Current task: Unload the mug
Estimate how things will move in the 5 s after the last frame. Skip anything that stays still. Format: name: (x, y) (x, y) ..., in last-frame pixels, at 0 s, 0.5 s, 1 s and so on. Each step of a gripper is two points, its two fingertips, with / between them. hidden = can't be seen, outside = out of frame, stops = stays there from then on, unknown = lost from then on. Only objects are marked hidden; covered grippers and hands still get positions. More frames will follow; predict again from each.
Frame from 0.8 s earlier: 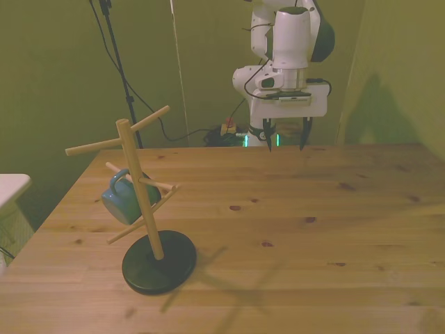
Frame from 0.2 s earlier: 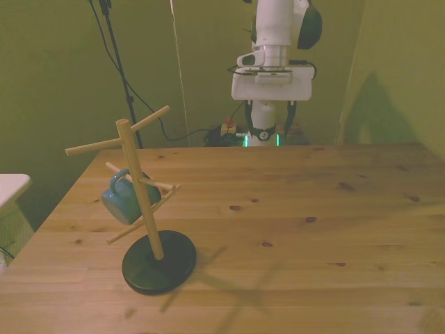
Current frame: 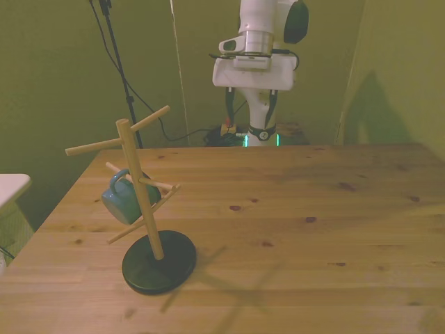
gripper: (236, 125)/(267, 127) (210, 125)/(239, 131) (172, 133)/(199, 141) (156, 148)/(183, 157) (135, 161)/(159, 173) (122, 167)/(142, 181) (106, 172)/(124, 187) (107, 184)/(125, 199) (108, 185)/(126, 200) (114, 189)/(123, 197) (119, 192)/(121, 193)

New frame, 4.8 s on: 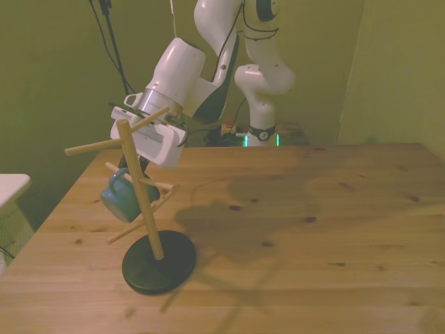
blue enamel mug: (129, 196) (133, 192) (137, 189) (142, 179) (135, 171) (127, 156) (183, 130) (212, 145) (233, 171) (254, 196) (256, 204)
gripper: (118, 192)/(122, 195) (121, 191)/(121, 191) (127, 183)/(127, 183) (130, 174)/(130, 174) (126, 167)/(126, 167) (122, 153)/(122, 153) (173, 128)/(173, 128) (229, 152)/(229, 152) (244, 183)/(244, 183) (242, 199)/(242, 199) (238, 204)/(238, 204)

